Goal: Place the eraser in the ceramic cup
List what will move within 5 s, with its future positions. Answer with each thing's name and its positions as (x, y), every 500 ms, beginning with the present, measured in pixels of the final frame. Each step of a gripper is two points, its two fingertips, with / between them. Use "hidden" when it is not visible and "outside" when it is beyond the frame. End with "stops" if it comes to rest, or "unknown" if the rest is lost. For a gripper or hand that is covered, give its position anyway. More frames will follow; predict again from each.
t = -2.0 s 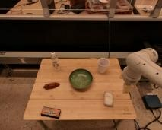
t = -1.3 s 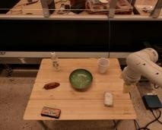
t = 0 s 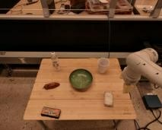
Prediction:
robot's right gripper: (124, 91)/(120, 76) (124, 91)/(120, 76) (119, 93)/(116, 77) (110, 97)/(109, 79) (108, 98)/(107, 80) (91, 115)/(86, 94) outside/(76, 108) (83, 128)/(77, 108) (73, 124)/(74, 104) (72, 118)/(75, 100) (70, 120)/(71, 103)

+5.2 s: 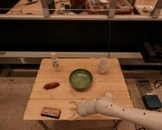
black eraser with orange label: (51, 112) (51, 112) (51, 112) (51, 112) (51, 112) (50, 113) (48, 114) (49, 110) (58, 101) (75, 93) (90, 92)
robot's right gripper: (68, 117)/(69, 100) (66, 112)/(67, 96) (63, 115)/(66, 99) (60, 117)/(62, 101) (56, 118)/(58, 102) (53, 114)/(54, 106) (51, 111)/(52, 109) (50, 109)/(50, 108) (60, 99)/(60, 97) (77, 91)/(77, 90) (96, 92)/(97, 90)

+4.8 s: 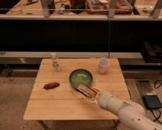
black eraser with orange label: (87, 91) (94, 93) (101, 88) (108, 84) (111, 80) (110, 74) (112, 68) (115, 62) (111, 61) (107, 60) (105, 58)
robot's right gripper: (89, 90)/(90, 89) (97, 92)/(98, 91) (101, 89)/(102, 88) (111, 84)/(112, 83) (113, 81)/(114, 81) (109, 74)/(110, 74) (112, 67)/(112, 66) (116, 63)/(117, 63) (112, 64)/(113, 64) (108, 60)/(109, 60) (106, 58)/(108, 58)

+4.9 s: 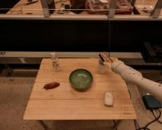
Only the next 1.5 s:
black eraser with orange label: (106, 58) (105, 58) (109, 65) (113, 72)
robot's right gripper: (107, 58)/(108, 58) (103, 60)/(110, 56) (102, 61)/(115, 53) (104, 61)/(117, 54)

